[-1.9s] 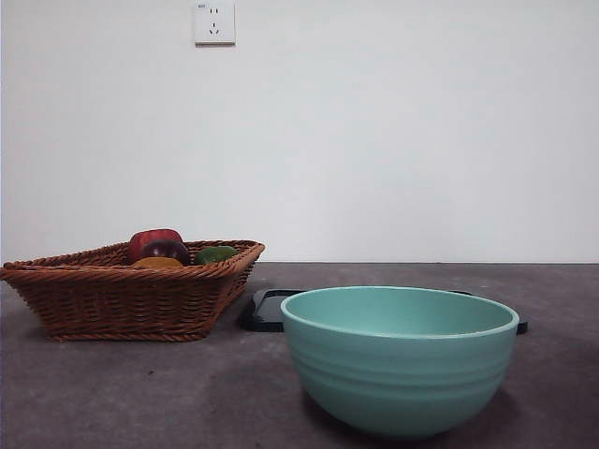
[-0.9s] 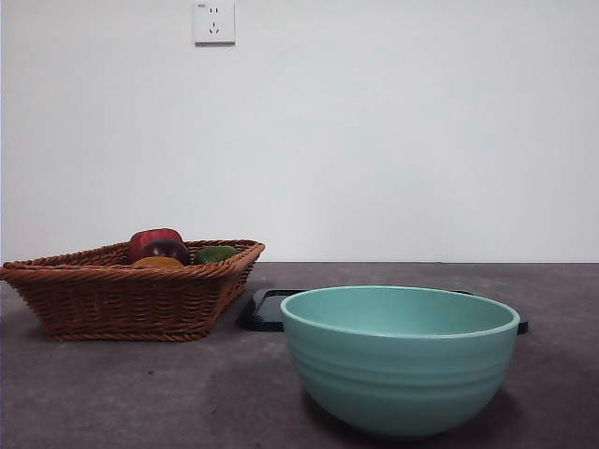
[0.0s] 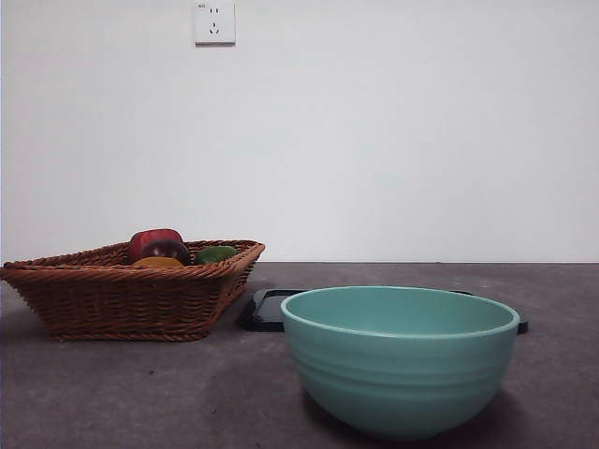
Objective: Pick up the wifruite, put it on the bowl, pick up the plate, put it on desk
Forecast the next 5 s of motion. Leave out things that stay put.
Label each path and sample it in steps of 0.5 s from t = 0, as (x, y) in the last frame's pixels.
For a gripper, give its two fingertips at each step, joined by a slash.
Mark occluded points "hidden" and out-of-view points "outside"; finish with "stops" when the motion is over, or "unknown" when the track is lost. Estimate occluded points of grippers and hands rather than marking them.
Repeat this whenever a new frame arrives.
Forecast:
left gripper: outside outside outside outside outside outside outside (0, 173)/(80, 156) (76, 210)/(169, 195) (112, 277)/(192, 271) (124, 288)/(174, 289)

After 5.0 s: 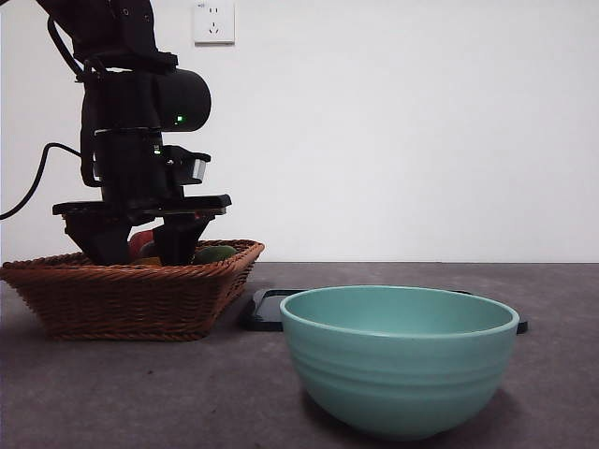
orange fruit: (150, 281) (136, 213) (196, 74) (314, 89) (377, 249) (386, 318) (394, 332) (399, 354) stops
left gripper: (124, 288)/(173, 290) (111, 213)/(175, 226) (157, 77)/(249, 86) (267, 101)/(377, 100) (332, 258)/(438, 272) (342, 327)/(444, 348) (337, 307)/(454, 325) (310, 182)/(454, 172) (291, 47)/(436, 0) outside outside

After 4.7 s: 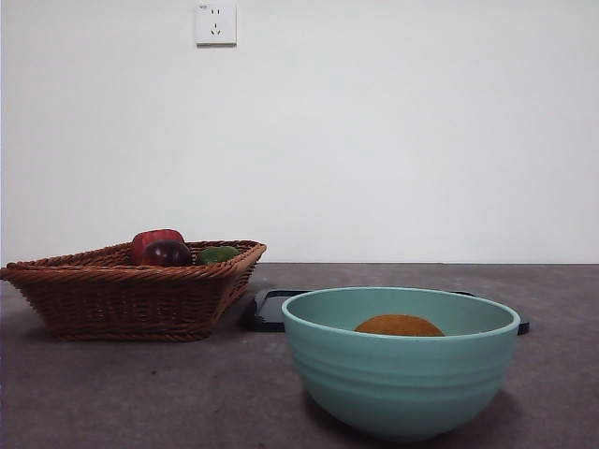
orange fruit: (398, 355) (398, 355) (398, 355) (398, 355) (398, 355) (389, 354) (390, 351) hidden (360, 281) hidden hidden
teal bowl: (400, 360) (400, 360) (400, 360) (400, 360) (400, 360) (400, 360) (411, 334) (390, 255) (371, 263) (370, 283) (373, 284)
right gripper: outside outside outside (472, 204)/(590, 241) (465, 287)/(580, 296) (452, 346)/(546, 342) (461, 322)/(482, 314) (443, 238)/(458, 234) (420, 248)/(430, 246) (397, 267)/(438, 270) (409, 59)/(491, 72)

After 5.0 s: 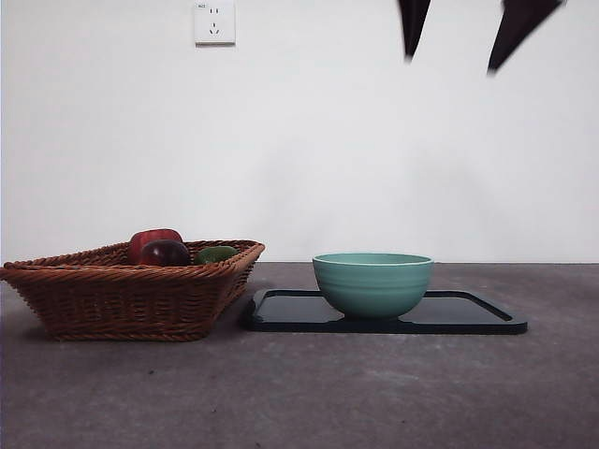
left gripper: outside outside outside outside outside outside (241, 112)/(357, 83) (317, 170)/(414, 150) (333, 250)/(424, 244) (335, 266)/(423, 263) (337, 278)/(414, 277)

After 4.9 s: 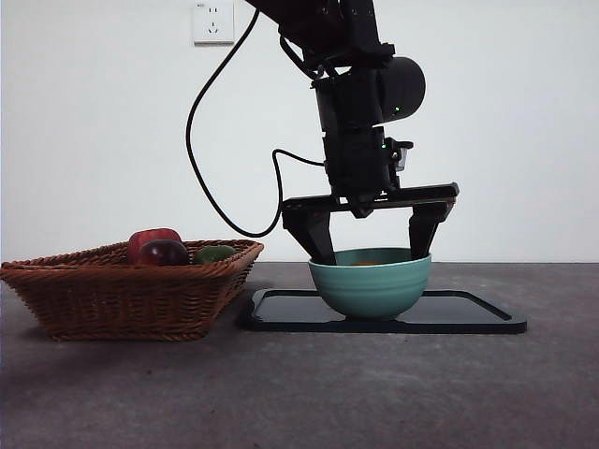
orange fruit: (368, 283) (370, 271) (368, 225) (349, 126) (245, 94) (147, 146) (127, 221) (139, 272) (146, 286) stops
left gripper: (336, 280)/(416, 279) (343, 266)/(407, 268) (344, 221)/(398, 224) (323, 127)/(380, 124) (218, 84)/(279, 97) (122, 134)/(182, 154) (103, 214)/(162, 227) (113, 268)/(172, 275) (109, 216)/(186, 214) (71, 57)/(169, 27) outside

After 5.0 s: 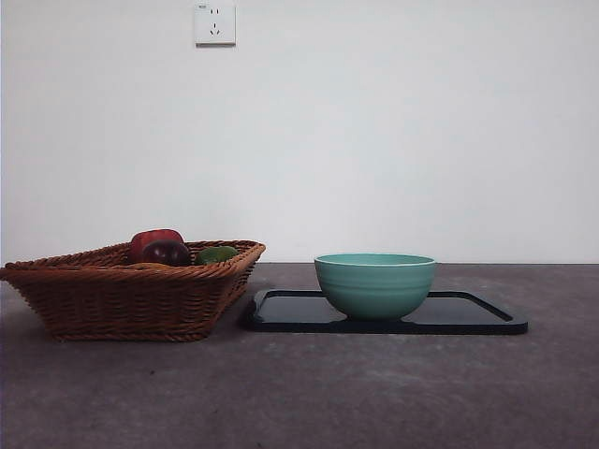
teal bowl: (375, 285) (375, 285) (375, 285) (375, 285) (375, 285) (375, 285) (398, 251) (420, 245) (414, 319) (403, 336) (413, 346)
right gripper: outside outside outside (376, 123)/(490, 180) (372, 187)/(465, 223) (392, 257)/(448, 273) (441, 230)/(469, 235) (485, 219)/(496, 217) (485, 289)/(498, 285) (475, 307)/(488, 302) (456, 261)/(509, 268)

